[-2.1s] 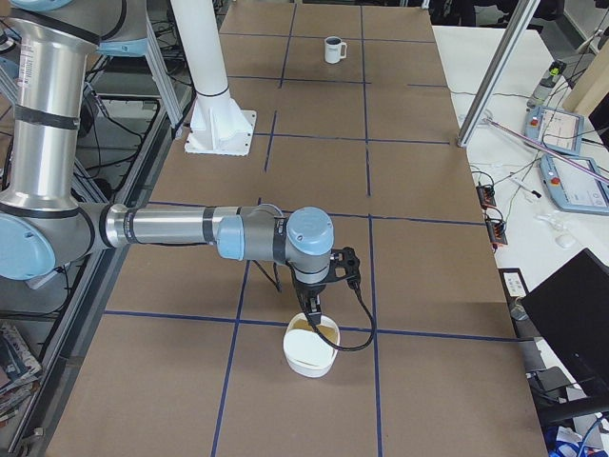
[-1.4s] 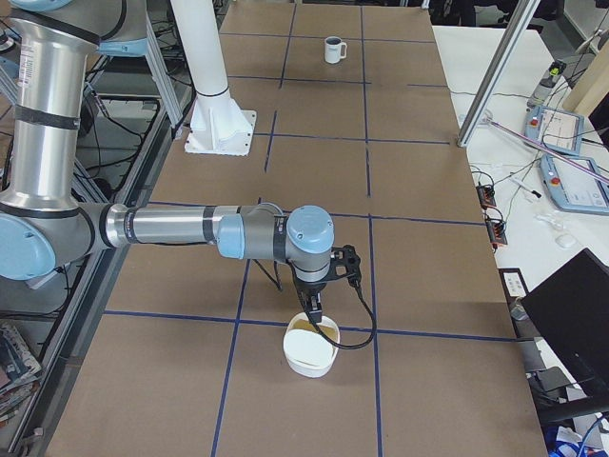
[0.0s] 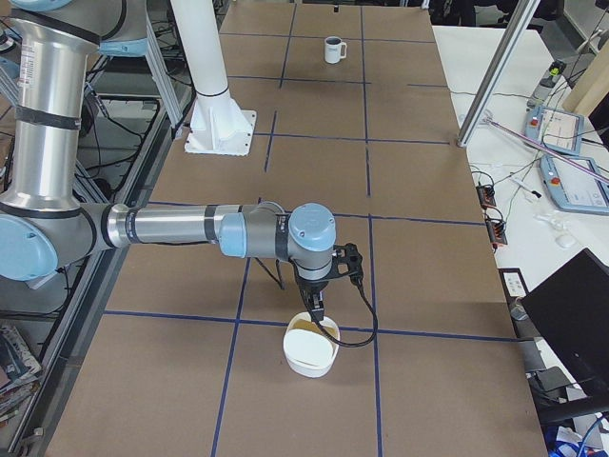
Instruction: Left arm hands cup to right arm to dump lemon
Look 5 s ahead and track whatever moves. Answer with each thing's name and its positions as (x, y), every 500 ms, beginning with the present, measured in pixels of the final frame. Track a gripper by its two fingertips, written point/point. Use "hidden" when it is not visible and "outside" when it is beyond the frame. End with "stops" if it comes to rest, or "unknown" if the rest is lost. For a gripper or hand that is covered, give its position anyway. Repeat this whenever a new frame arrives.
white mug: (334, 50) (334, 50) (334, 50) (334, 50) (334, 50) (335, 49) (338, 47) (345, 49) (352, 51) (353, 61) (354, 67)
robot's left gripper: (337, 7)/(335, 15) (334, 24)/(333, 32) (331, 36)/(331, 45) (331, 38)/(331, 47) (331, 42)/(331, 47) (331, 43)/(331, 45) (335, 39)/(335, 39) (345, 35)/(345, 35) (349, 39)/(350, 39) (345, 54)/(346, 54) (346, 60)/(347, 60)
robot's right gripper: (310, 281)/(316, 314) (310, 281)/(315, 314) (310, 281)/(315, 314) (310, 282)/(315, 315) (310, 282)/(315, 315) (310, 281)/(316, 315) (314, 278)/(322, 311) (332, 252)/(349, 278) (347, 207)/(367, 228) (347, 162)/(367, 179) (354, 121)/(372, 136)

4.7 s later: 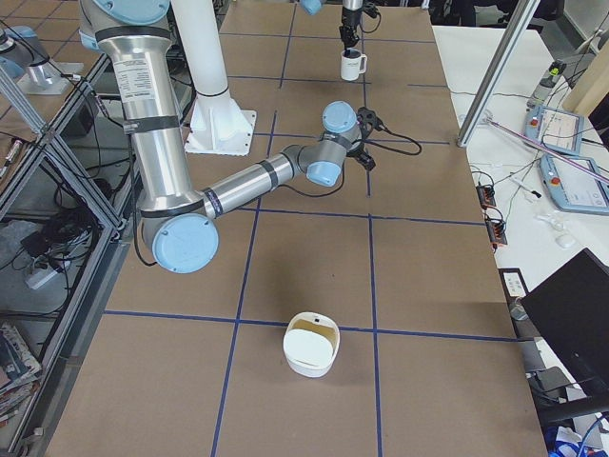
white mug: (352, 65) (355, 68) (354, 73) (353, 79) (348, 85) (344, 91) (339, 97) stops
robot's left gripper: (346, 56)/(346, 57) (347, 60)/(347, 60) (348, 64)/(349, 64) (345, 71)/(345, 71) (339, 76)/(340, 77) (336, 81)/(336, 82) (330, 89)/(331, 89) stops
robot's right gripper: (349, 151)/(368, 167) (351, 113)/(368, 127) (334, 103)/(347, 116) (330, 99)/(344, 109) stops

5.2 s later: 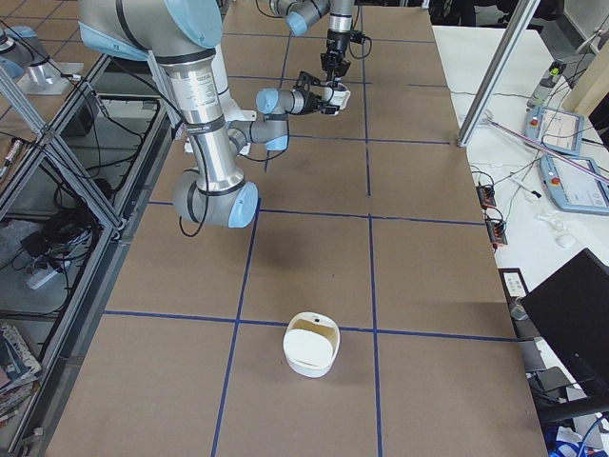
white mug: (336, 98) (339, 99) (343, 101) (351, 118) (350, 147) (344, 179) (336, 210) (323, 241) (310, 272) (311, 280) (314, 281)
robot's left gripper: (330, 85)/(336, 88) (333, 71)/(347, 77) (339, 66)/(349, 73) (346, 49)/(347, 58) (348, 29)/(345, 38) (348, 27)/(347, 36) (347, 32)/(347, 42) stops
robot's right gripper: (325, 100)/(338, 108) (324, 102)/(337, 110) (330, 103)/(343, 111) (342, 121)/(355, 130) (339, 152)/(351, 165) (337, 178)/(349, 193) (325, 211)/(336, 232) (305, 247)/(314, 276) (303, 255)/(309, 284) (304, 265)/(306, 289) (313, 265)/(312, 279)

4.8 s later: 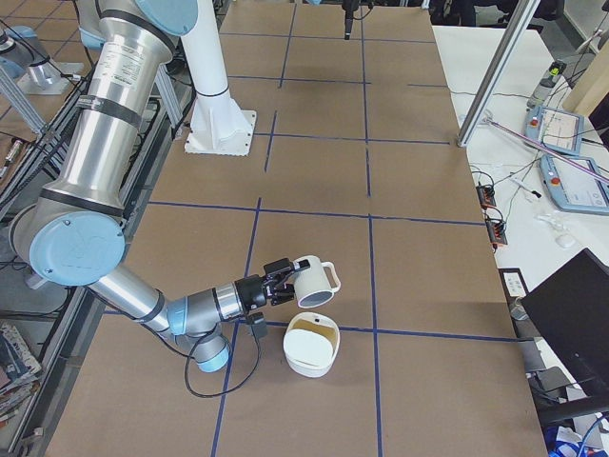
white mug: (314, 281) (315, 281) (316, 281) (316, 281) (315, 279) (313, 276) (311, 272) (334, 249) (359, 224) (377, 190) (377, 153)
robot's left gripper: (346, 32)/(346, 42) (346, 32)/(346, 42) (346, 32)/(346, 42) (346, 32)/(346, 42) (346, 32)/(345, 42) (345, 32)/(345, 42) (345, 32)/(344, 42) (345, 32)/(344, 42) (343, 36)/(343, 45) (344, 45)/(342, 54) (346, 49)/(345, 59)
robot's right gripper: (311, 264)/(311, 282) (315, 268)/(314, 275) (316, 270)/(314, 271) (316, 270)/(314, 271) (316, 269)/(314, 272) (310, 257)/(311, 274) (306, 252)/(310, 279) (318, 246)/(326, 276) (346, 223)/(357, 249) (365, 187)/(379, 207) (368, 153)/(381, 168)

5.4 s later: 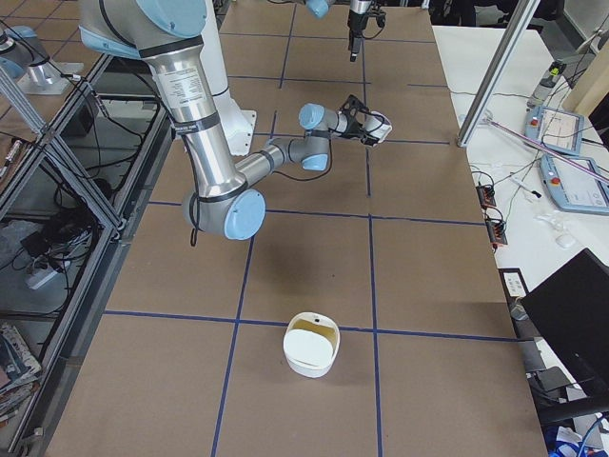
white mug: (377, 128) (369, 119) (361, 110) stops
robot's left gripper: (350, 53)/(352, 63) (353, 58)/(359, 68) (351, 66)/(358, 75) (354, 81)/(361, 89) (351, 89)/(357, 95) (349, 95)/(352, 98) (350, 96)/(351, 98) (350, 95)/(352, 98) (350, 96)/(351, 97) stops
robot's right gripper: (364, 129)/(377, 140) (351, 113)/(361, 123) (349, 109)/(358, 118) (348, 107)/(357, 116) stops

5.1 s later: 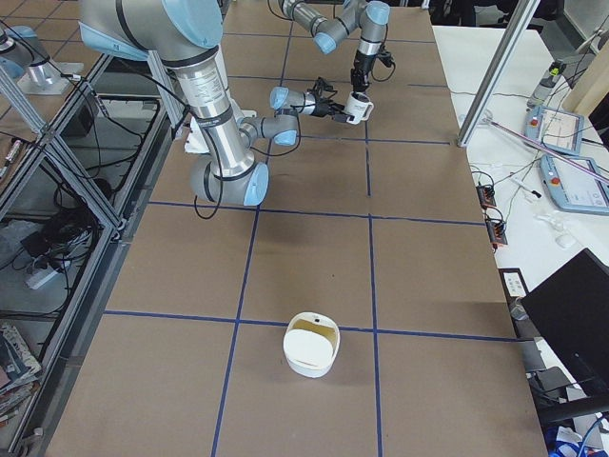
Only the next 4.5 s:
white mug: (358, 108) (363, 89) (368, 70) (365, 57) (355, 48) (345, 40) (340, 41) (340, 50) stops
robot's left gripper: (355, 99)/(355, 100) (368, 92)/(369, 93) (371, 66)/(371, 66) (357, 37)/(357, 37) (344, 27)/(344, 27) (339, 28)/(339, 28) (339, 37)/(339, 37) (339, 44)/(339, 45) (339, 45)/(339, 46) (339, 36)/(337, 43)
robot's right gripper: (344, 109)/(353, 119) (343, 108)/(353, 118) (346, 98)/(356, 108) (364, 106)/(374, 118) (380, 125)/(391, 140) (386, 159)/(395, 179) (385, 178)/(396, 198) (379, 191)/(391, 213) (377, 194)/(389, 217) (371, 208)/(383, 232)

